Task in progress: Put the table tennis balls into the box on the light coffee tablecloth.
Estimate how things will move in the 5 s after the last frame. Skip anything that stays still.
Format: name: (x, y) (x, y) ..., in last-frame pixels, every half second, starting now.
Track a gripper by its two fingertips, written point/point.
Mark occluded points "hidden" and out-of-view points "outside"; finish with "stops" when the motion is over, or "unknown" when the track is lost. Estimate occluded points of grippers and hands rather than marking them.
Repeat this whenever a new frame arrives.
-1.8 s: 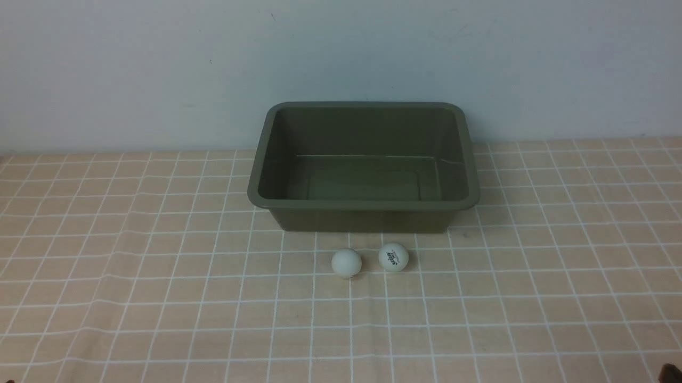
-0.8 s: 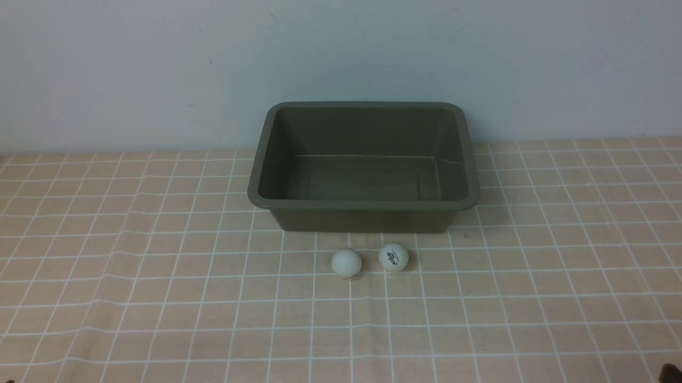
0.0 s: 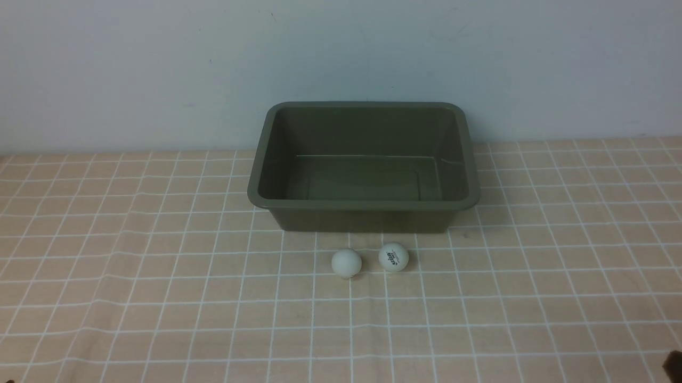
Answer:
robot's left gripper: outside outside outside (16, 355)/(52, 358) (9, 337)/(38, 334) (63, 327)/(94, 335) (153, 289)/(184, 313) (188, 217)/(217, 234) (203, 277)/(227, 297) (205, 284)/(232, 300) (284, 266)/(309, 281)
robot's right gripper: (678, 366)/outside outside outside outside outside outside outside (636, 363)/outside (630, 354)/(679, 312) (636, 344)/outside (636, 344)/outside

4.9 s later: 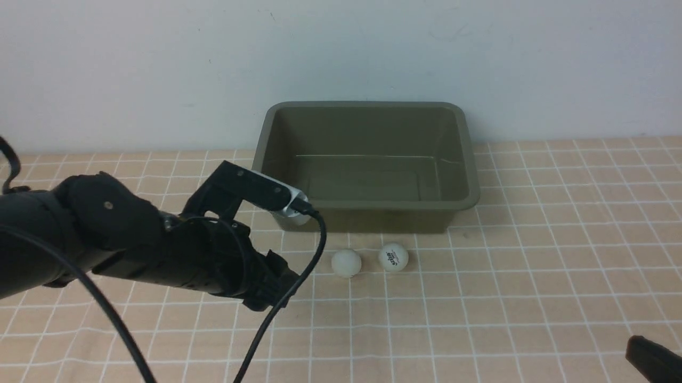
white table tennis ball: (346, 263) (346, 263) (346, 263) hidden (351, 243) (365, 216) (348, 197) (322, 182) (297, 168) (297, 174) (297, 188)
robot's left gripper: (270, 269)/(295, 285) (326, 265)/(352, 284) (325, 256)/(350, 273) (335, 258)/(360, 275) (339, 254)/(357, 265) (364, 237)/(383, 252) (309, 139)/(328, 156) (307, 125)/(337, 145) (254, 146)/(283, 170) (109, 123)/(154, 151) (102, 132)/(148, 160)
robot's right gripper: (636, 344)/outside (633, 347)/outside (628, 356)/(677, 312) (628, 356)/(677, 312) (627, 357)/(676, 313) (627, 357)/(676, 313) (619, 375)/(664, 329) outside/(651, 339) outside/(650, 341) (578, 369)/(613, 316) (515, 297)/(540, 267)

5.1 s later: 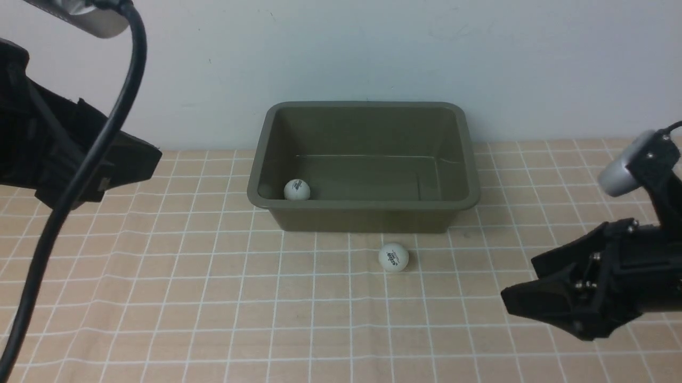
white table tennis ball: (297, 191) (292, 204) hidden hidden hidden hidden hidden hidden hidden hidden hidden
white table tennis ball: (393, 257) (393, 257) hidden hidden hidden hidden hidden hidden (407, 157) (397, 176) (388, 165)
robot's left gripper: (102, 132)/(148, 160) (100, 132)/(146, 160) (97, 149)/(141, 179) (96, 150)/(141, 180) (96, 150)/(141, 180) (96, 150)/(141, 180) (96, 149)/(141, 179) (98, 138)/(144, 167) (100, 129)/(146, 158) (100, 129)/(146, 158) (109, 117)/(155, 145)
robot's right gripper: (507, 297)/(532, 271) (427, 269)/(462, 252) (386, 264)/(421, 254) (381, 257)/(415, 248) (371, 256)/(405, 247) (375, 261)/(397, 254) (369, 262)/(390, 250) (386, 173)/(409, 161) (392, 159)/(413, 150) (441, 87)/(476, 61) outside

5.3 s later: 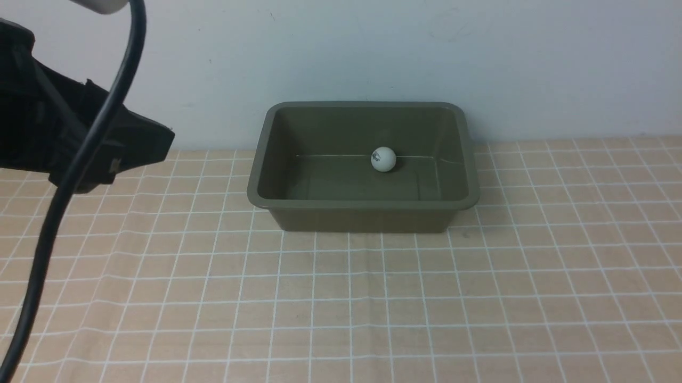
robot's left gripper: (114, 114)/(161, 142) (123, 111)/(170, 136) (128, 110)/(174, 135) (132, 111)/(178, 135) (132, 111)/(178, 136) (133, 116)/(179, 140) (142, 121)/(177, 140) (143, 122)/(177, 141) (148, 124)/(182, 142) (148, 124)/(182, 142) (97, 115)/(135, 132)

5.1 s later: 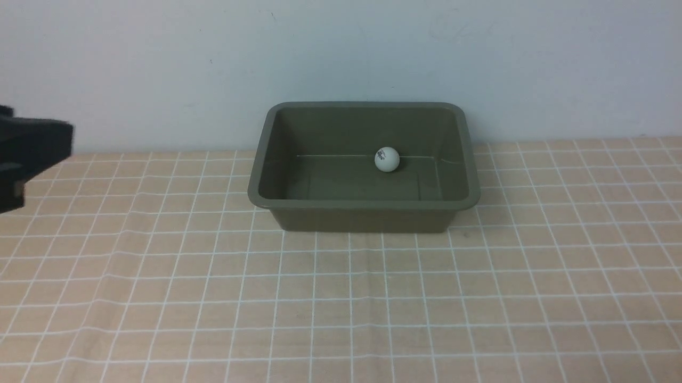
robot's left gripper: (23, 124)/(67, 138) outside/(16, 284) (10, 362)/(54, 371) (11, 360)/(54, 370) (2, 367)/(46, 377) outside outside outside stops

